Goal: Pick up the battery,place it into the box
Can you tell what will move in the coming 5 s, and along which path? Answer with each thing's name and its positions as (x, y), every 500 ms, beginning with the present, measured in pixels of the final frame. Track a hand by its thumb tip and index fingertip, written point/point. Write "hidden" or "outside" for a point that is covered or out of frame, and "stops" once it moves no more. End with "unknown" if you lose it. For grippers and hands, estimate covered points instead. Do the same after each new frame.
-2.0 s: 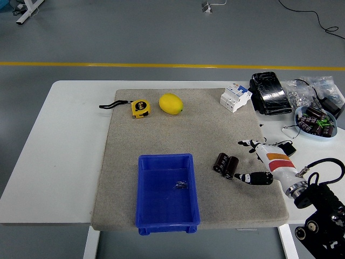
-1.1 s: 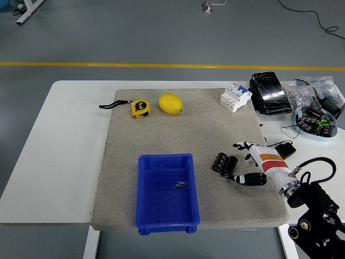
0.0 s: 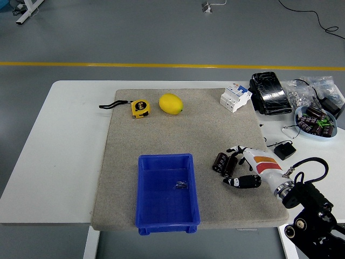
long dark cylindrical battery: (230, 167) (229, 168) (230, 169) (230, 169) (230, 168) (224, 154) (199, 163) (180, 181) (178, 195) (178, 202) (178, 202)
white and black robot hand: (224, 180)/(226, 151) (220, 179)/(225, 150) (222, 177)/(228, 151) (224, 178)/(229, 153) (224, 176)/(229, 155) (219, 163)/(223, 141) (195, 175)/(197, 149) (178, 195)/(175, 167) (178, 198)/(168, 164) (185, 177)/(176, 140) (209, 156)/(211, 122)

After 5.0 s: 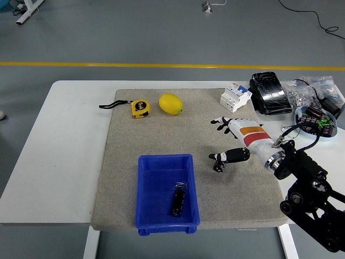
short dark cylindrical battery: (220, 163) (220, 163) (220, 163) (220, 162) (219, 158) (204, 133) (176, 160) (156, 174) (152, 176) stops
white and black robot hand: (209, 156)/(211, 122) (212, 169)/(216, 138) (210, 172)/(215, 141) (211, 170)/(216, 148) (212, 164)/(217, 146) (197, 140)/(202, 121) (170, 169)/(171, 147) (168, 172)/(167, 124) (187, 146)/(195, 98) (215, 123)/(227, 92) (236, 115)/(242, 103)

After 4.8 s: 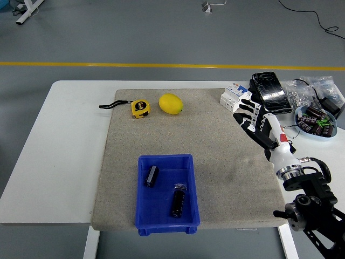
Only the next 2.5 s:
white and black robot hand: (234, 115)/(241, 100) (239, 116)/(244, 106) (241, 114)/(246, 104) (243, 112)/(248, 102) (245, 112)/(250, 102) (247, 109)/(251, 98)

